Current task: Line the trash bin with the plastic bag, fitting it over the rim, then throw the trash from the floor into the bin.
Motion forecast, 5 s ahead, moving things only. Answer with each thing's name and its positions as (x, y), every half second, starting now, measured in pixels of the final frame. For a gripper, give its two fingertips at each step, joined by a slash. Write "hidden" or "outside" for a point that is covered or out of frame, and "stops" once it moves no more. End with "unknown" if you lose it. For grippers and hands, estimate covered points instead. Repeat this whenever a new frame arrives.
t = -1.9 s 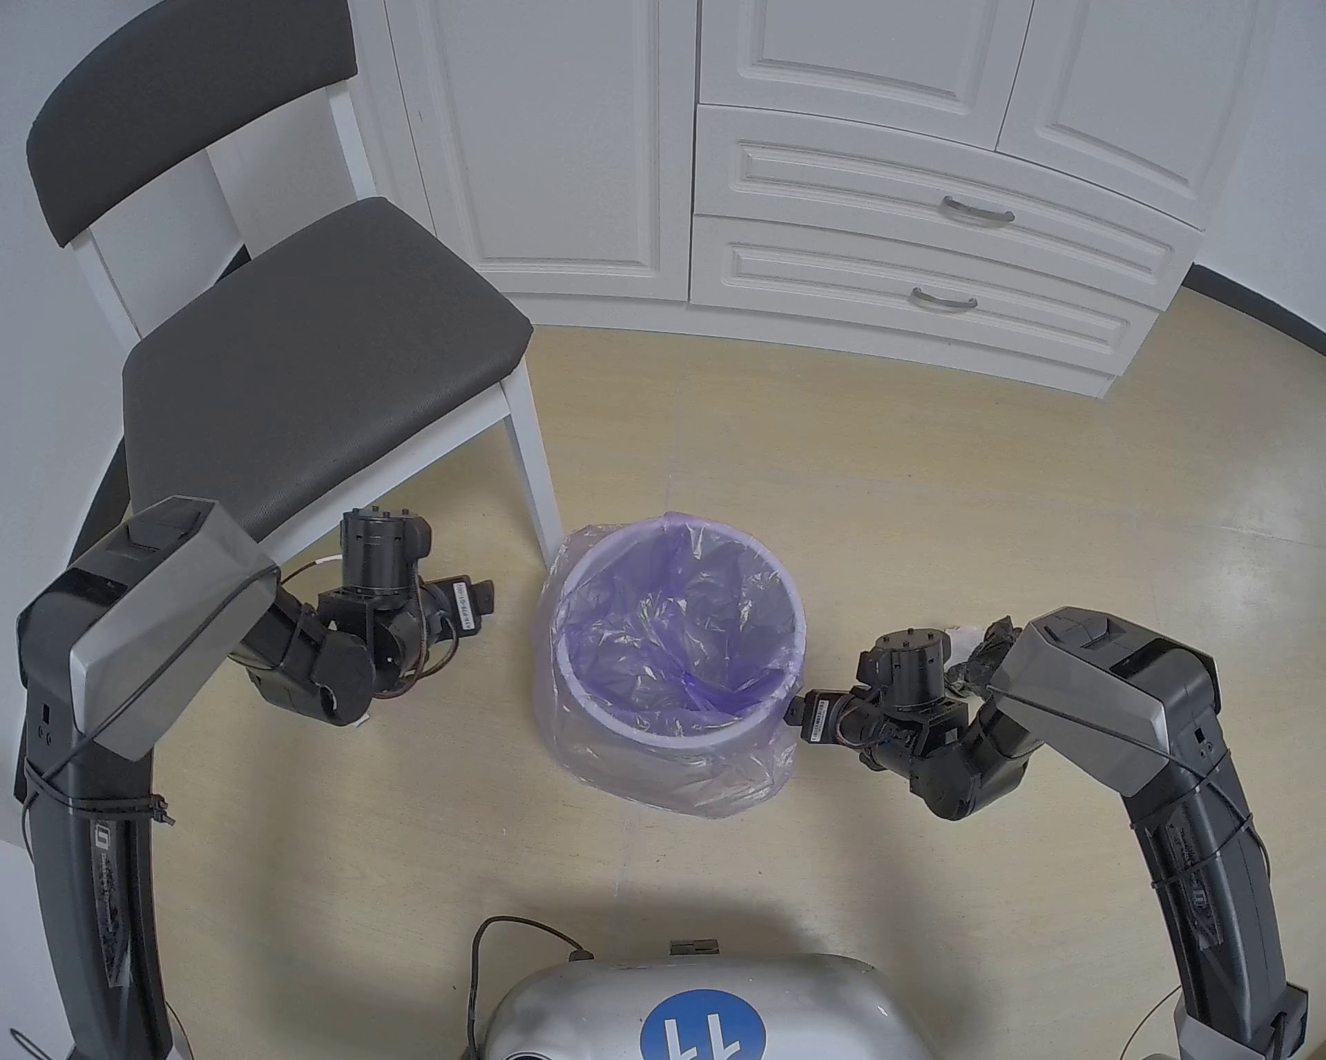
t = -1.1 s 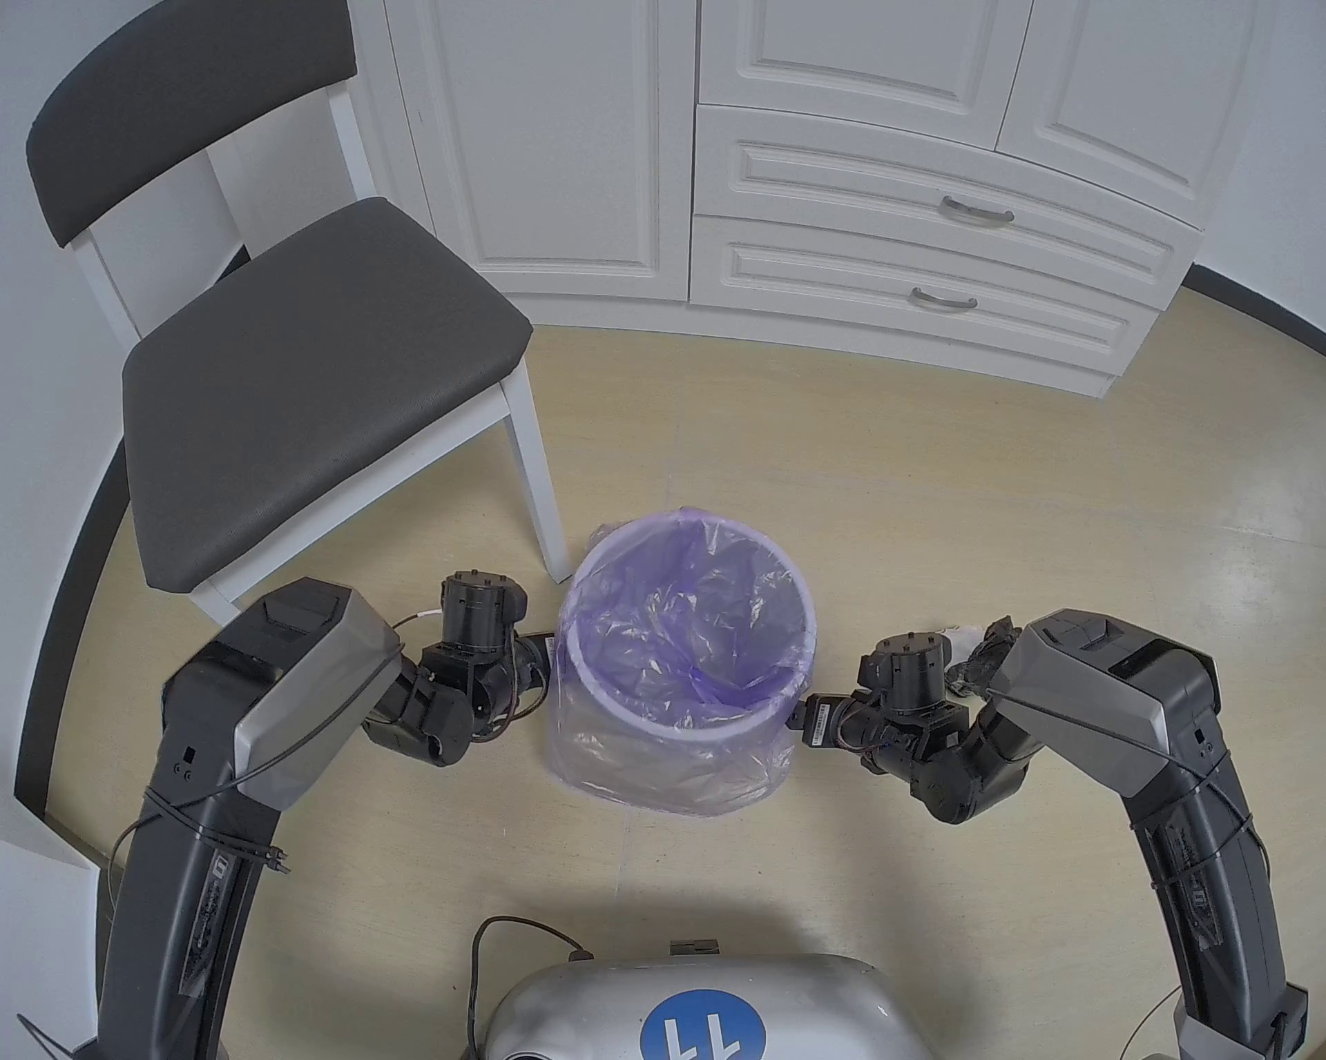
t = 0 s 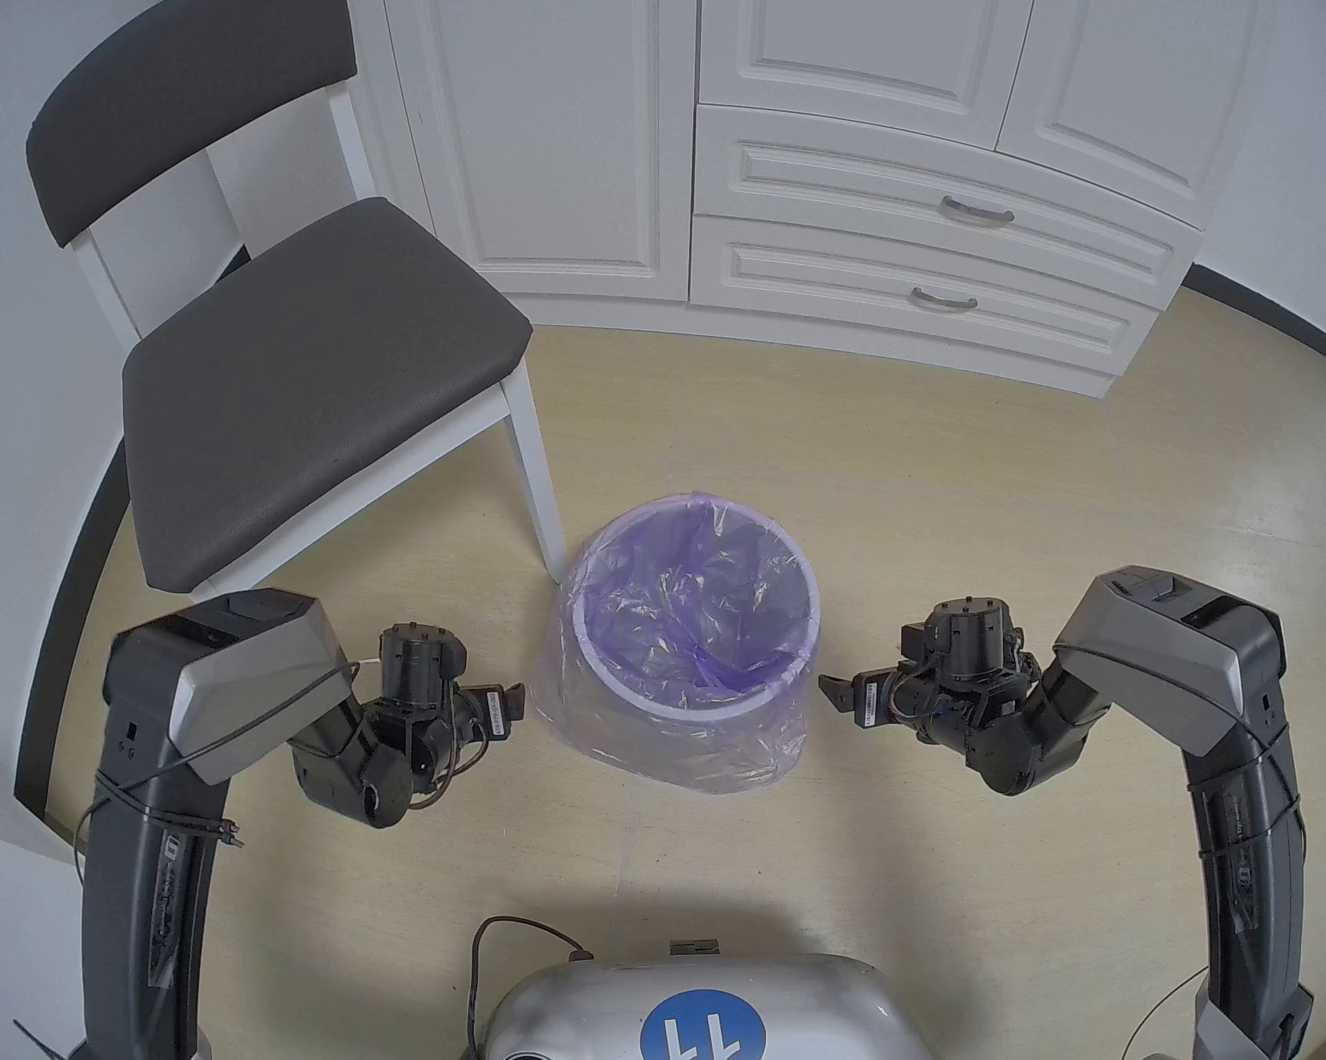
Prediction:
round white trash bin: (692, 629) (692, 629) (692, 629) (707, 618) (711, 615) (703, 613) (693, 611) (684, 609) stops
translucent purple bin liner: (682, 642) (686, 642) (688, 642) (704, 627) (709, 623) (701, 621) (691, 618) (682, 615) stops
robot's left gripper: (436, 693)/(519, 688) (484, 684)/(578, 693) (501, 687)/(591, 694) (540, 677)/(625, 682) (524, 686)/(609, 688) (472, 698)/(564, 701) (424, 692)/(520, 694) (416, 736)/(513, 734) stops
robot's right gripper: (826, 681)/(901, 668) (866, 647)/(944, 629) (869, 643)/(947, 625) (876, 648)/(952, 632) (877, 651)/(953, 634) (863, 571)/(942, 570) (797, 460)/(867, 493) (756, 510)/(817, 552) (757, 555)/(825, 589) (759, 634)/(835, 639) (748, 631)/(835, 627)

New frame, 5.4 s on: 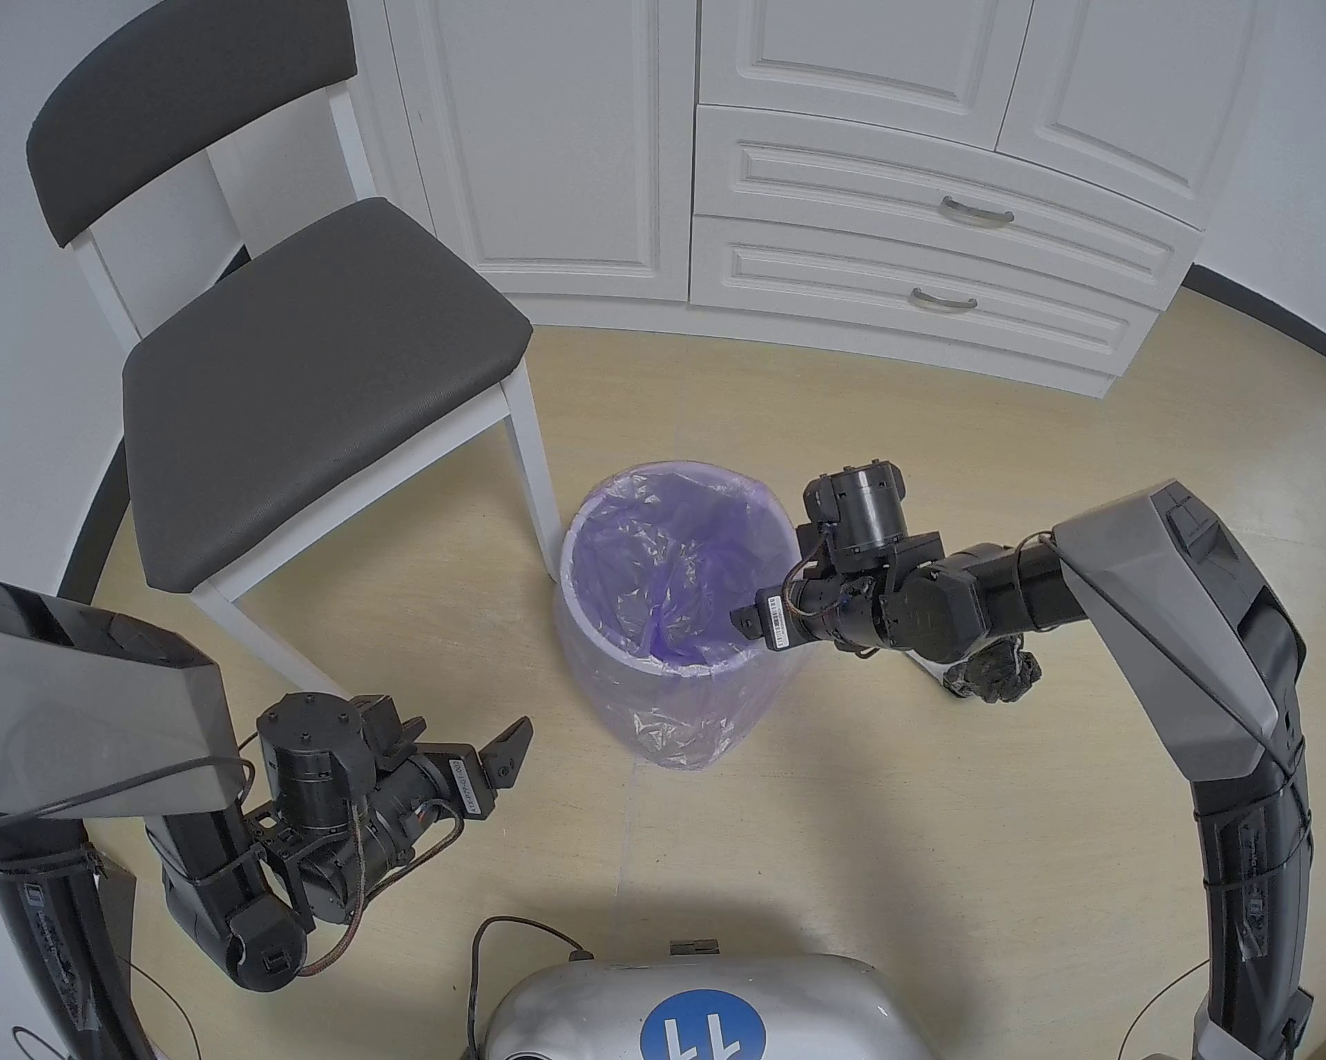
round white trash bin: (677, 607) (677, 607) (677, 607) (677, 607) (675, 640) (693, 667) (714, 683) (720, 706) (706, 742) (670, 763) (662, 743)
translucent purple bin liner: (677, 611) (677, 611) (677, 611) (677, 611) (671, 633) (691, 655) (722, 670) (742, 691) (730, 724) (695, 745) (683, 731)
robot's left gripper: (422, 725)/(523, 723) (390, 679)/(496, 678) (388, 671)/(495, 671) (388, 673)/(495, 672) (390, 672)/(498, 672) (391, 673)/(499, 673) (393, 673)/(501, 674) (396, 675)/(505, 677) (400, 677)/(509, 681) (405, 681)/(516, 686) (407, 685)/(517, 690)
robot's right gripper: (739, 615)/(827, 590) (746, 620)/(829, 581) (743, 637)/(823, 595) (733, 632)/(810, 579) (765, 611)/(787, 595) (793, 616)/(807, 606) (812, 627)/(823, 618) (788, 637)/(799, 627) (768, 670)/(779, 659) (722, 711)/(734, 699) (723, 692)/(735, 684)

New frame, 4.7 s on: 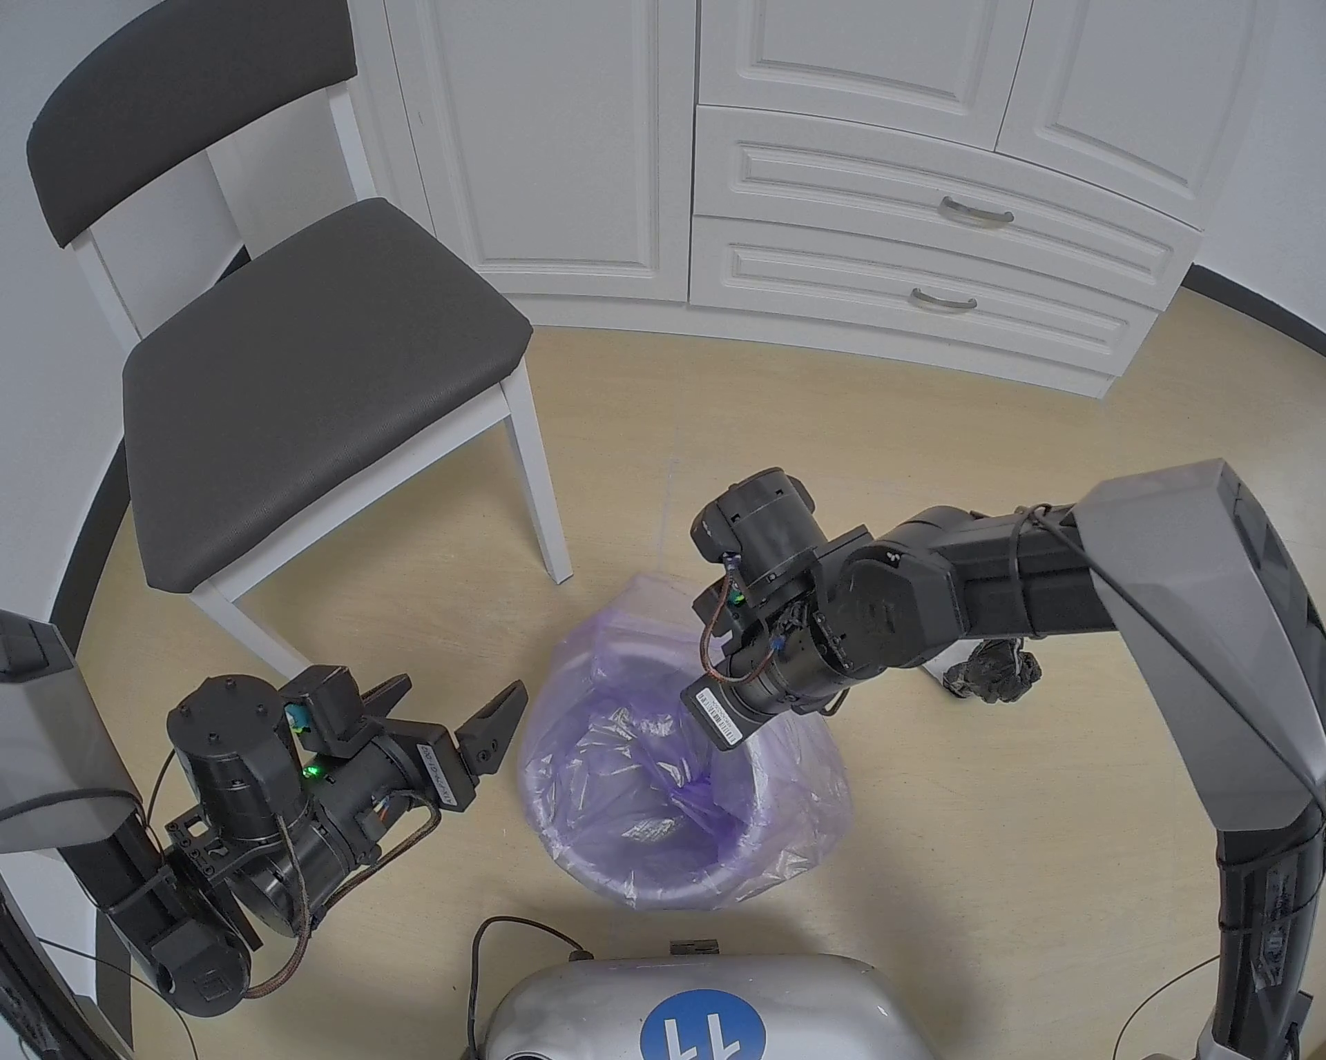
round white trash bin: (655, 764) (667, 729) (683, 730) (712, 733) (727, 735) stops
translucent purple bin liner: (680, 747) (686, 720) (692, 734) (713, 740) (725, 741) stops
robot's left gripper: (406, 683)/(516, 688) (407, 685)/(517, 690) (407, 686)/(516, 690) (407, 686)/(516, 690) (405, 684)/(514, 688) (402, 680)/(512, 684) (400, 676)/(510, 680) (401, 676)/(511, 680) (401, 678)/(511, 682) (404, 699)/(515, 708) (362, 752)/(478, 790)
robot's right gripper: (713, 703)/(725, 694) (736, 676)/(748, 669) (771, 669)/(783, 663) (747, 678)/(813, 642) (748, 672)/(830, 628) (770, 659)/(854, 615) (803, 634)/(886, 596) (832, 650)/(911, 616) (838, 643)/(919, 610) (866, 654)/(950, 621) (957, 641)/(1043, 615)

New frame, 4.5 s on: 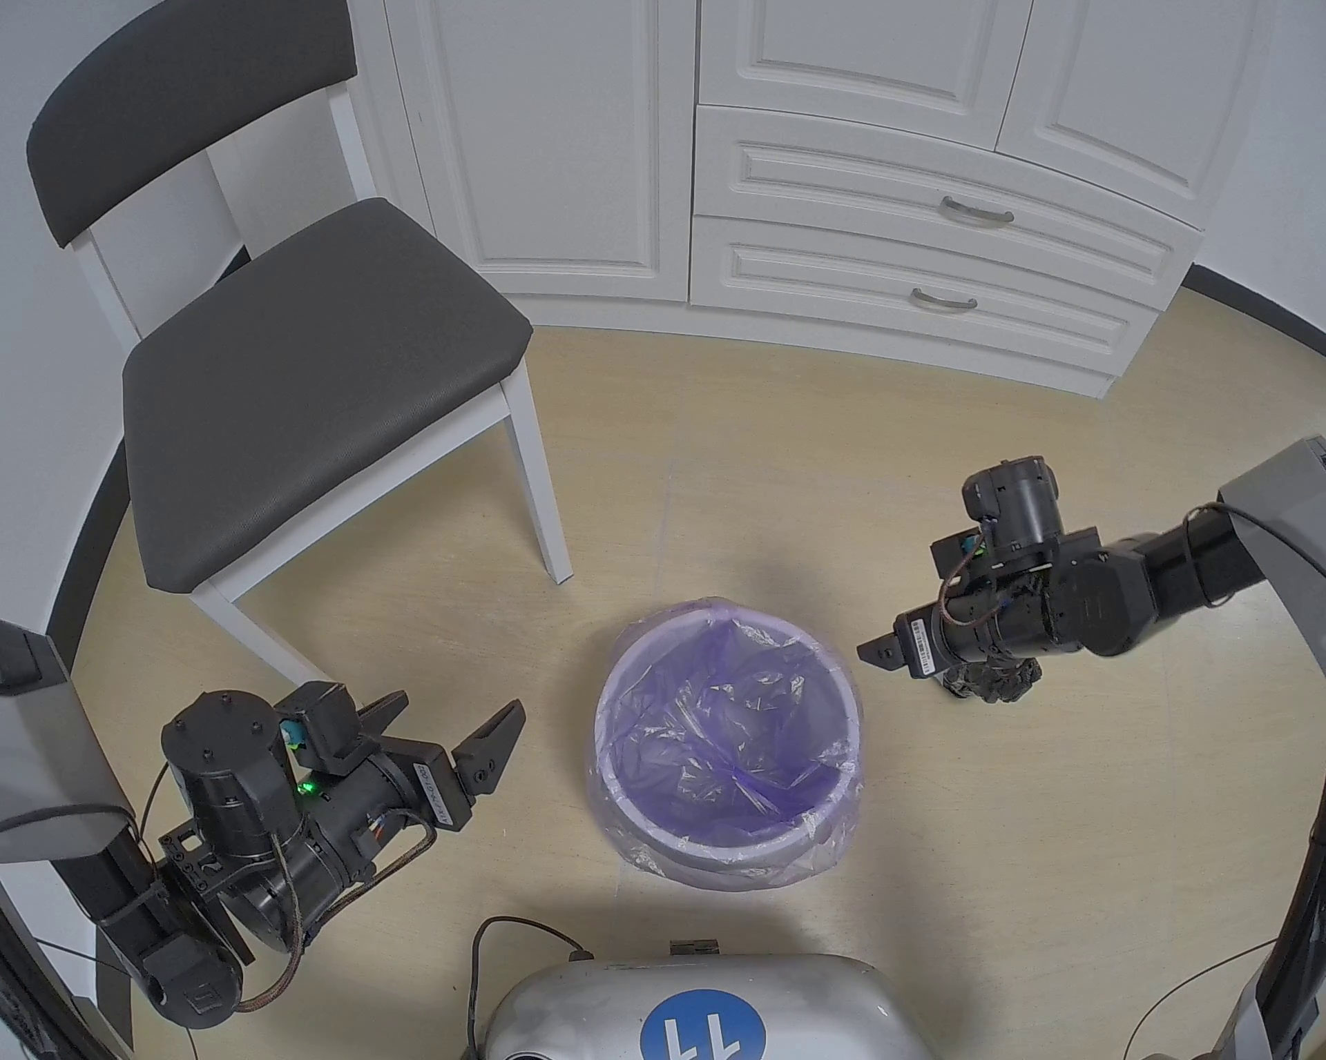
crumpled black plastic: (995, 662) (995, 662) (995, 662) (995, 662) (992, 665) (994, 661) (996, 657) (1006, 607) (1006, 563) (937, 531) (852, 502)
white printed wrapper: (947, 658) (947, 658) (947, 658) (947, 658) (947, 658) (950, 655) (953, 651) (960, 605) (951, 566) (881, 548) (796, 535)
robot's left gripper: (404, 699)/(515, 708) (362, 752)/(478, 790) (300, 731)/(416, 764) (265, 710)/(381, 742) (259, 706)/(375, 736) (258, 703)/(373, 734) (256, 702)/(372, 732) (245, 688)/(363, 725) (221, 663)/(341, 705) (188, 640)/(309, 682) (142, 621)/(257, 656)
robot's right gripper: (866, 654)/(950, 621) (957, 641)/(1043, 615) (982, 636)/(1061, 637) (964, 611)/(1033, 628) (968, 639)/(1034, 655) (972, 657)/(1037, 673) (1004, 665)/(1009, 666) (1019, 613)/(1024, 613) (1029, 562)/(1035, 561) (982, 564)/(987, 560) (906, 470)/(908, 463)

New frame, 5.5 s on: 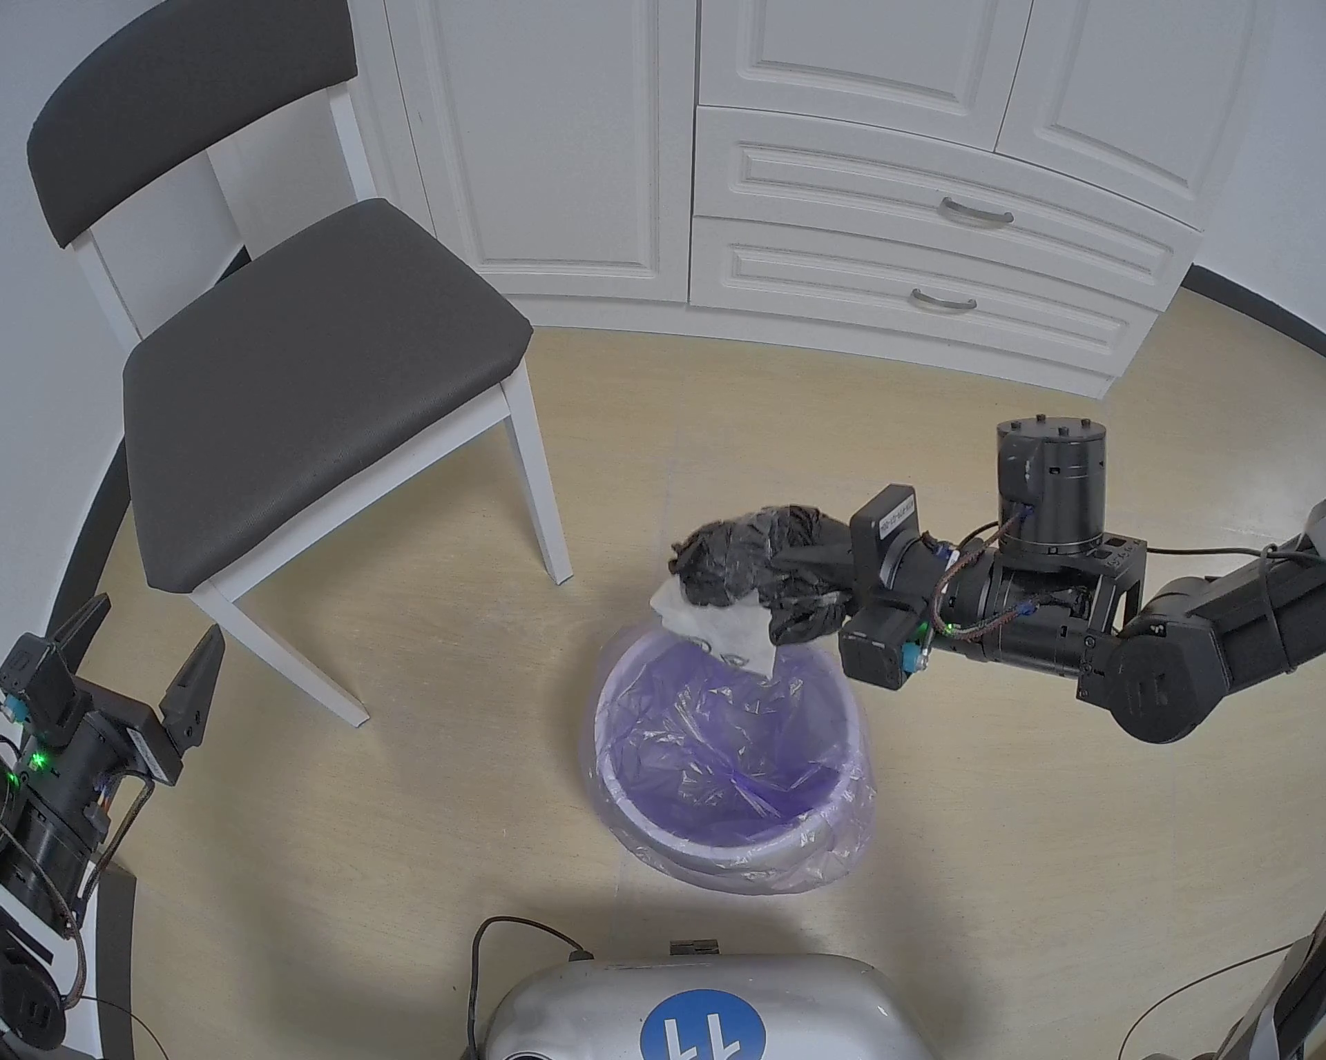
crumpled black plastic: (765, 567) (760, 629) (736, 673) (725, 714) (730, 722) (732, 726) (734, 729) (735, 732) (731, 725) (723, 712) (720, 703)
white printed wrapper: (719, 619) (746, 698) (731, 731) (727, 766) stops
robot's right gripper: (782, 574)/(780, 565) (787, 631)/(784, 622) (761, 672)/(758, 664) (749, 712)/(745, 705) (770, 740)/(767, 734) (721, 699)/(719, 693) (742, 738)/(739, 732) (746, 729)/(743, 723) (752, 721)/(749, 715) (746, 725)/(741, 715) (749, 738)/(708, 646)

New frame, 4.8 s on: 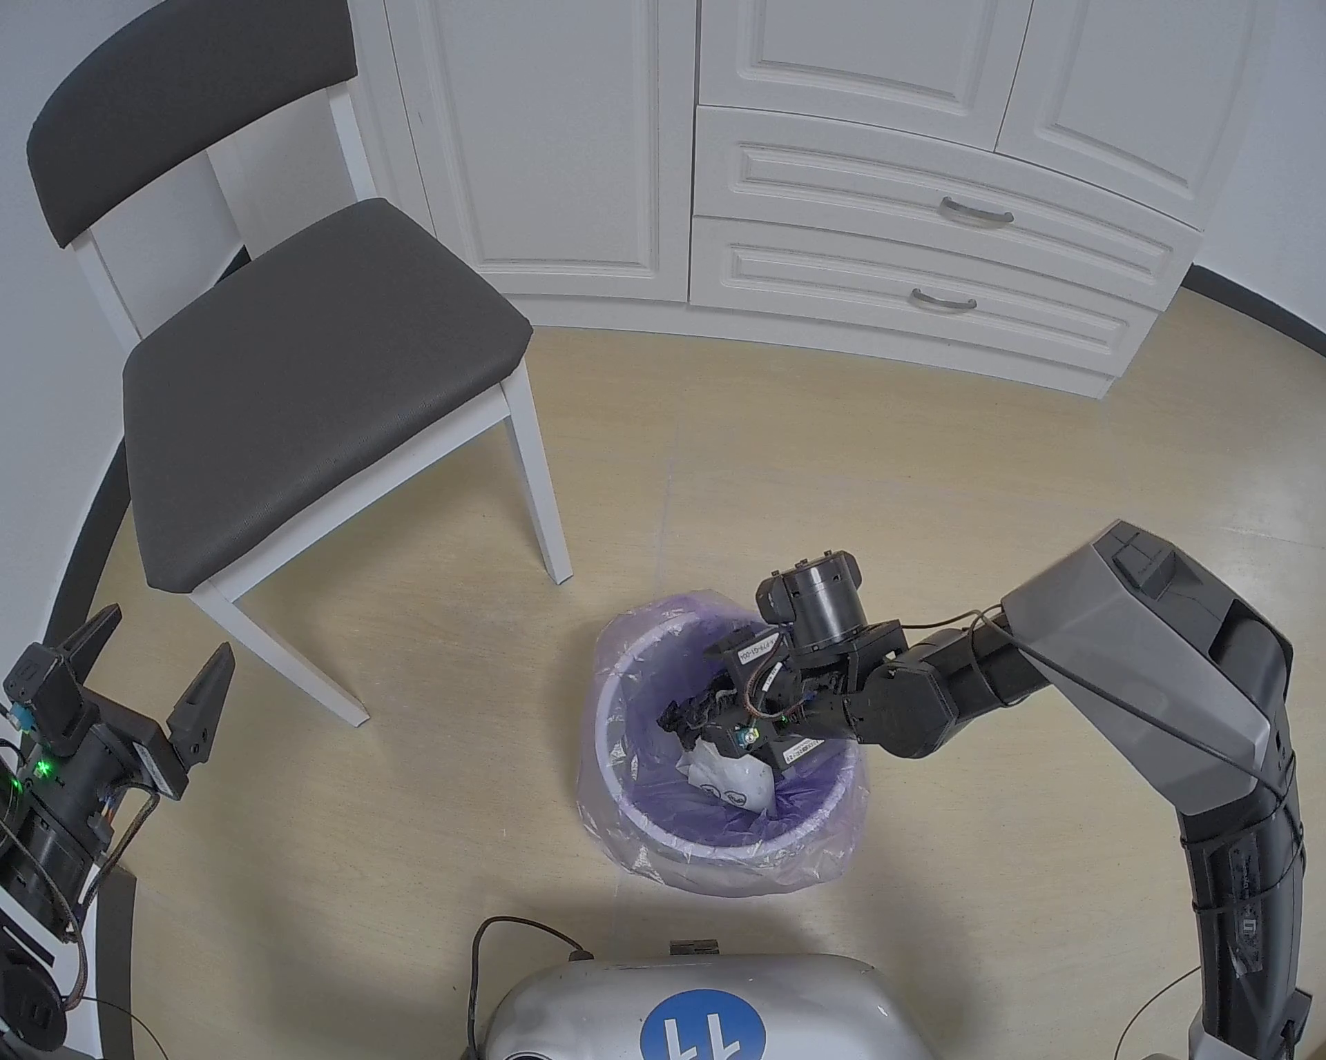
robot's left gripper: (115, 613)/(222, 649) (115, 612)/(222, 648) (118, 615)/(225, 653) (135, 632)/(235, 660) (124, 643)/(216, 650) (80, 632)/(169, 636) (55, 666)/(141, 676) (11, 706)/(89, 726) outside/(66, 814) outside/(58, 839) (30, 853)/(108, 882)
robot's right gripper: (748, 743)/(709, 656) (745, 685)/(711, 581) (796, 641)/(839, 514) (870, 579)/(977, 537) (1047, 630)/(1140, 637) (1113, 549)/(1208, 563) (1256, 538)/outside outside outside (1315, 816)/outside (1251, 885)/(1318, 839)

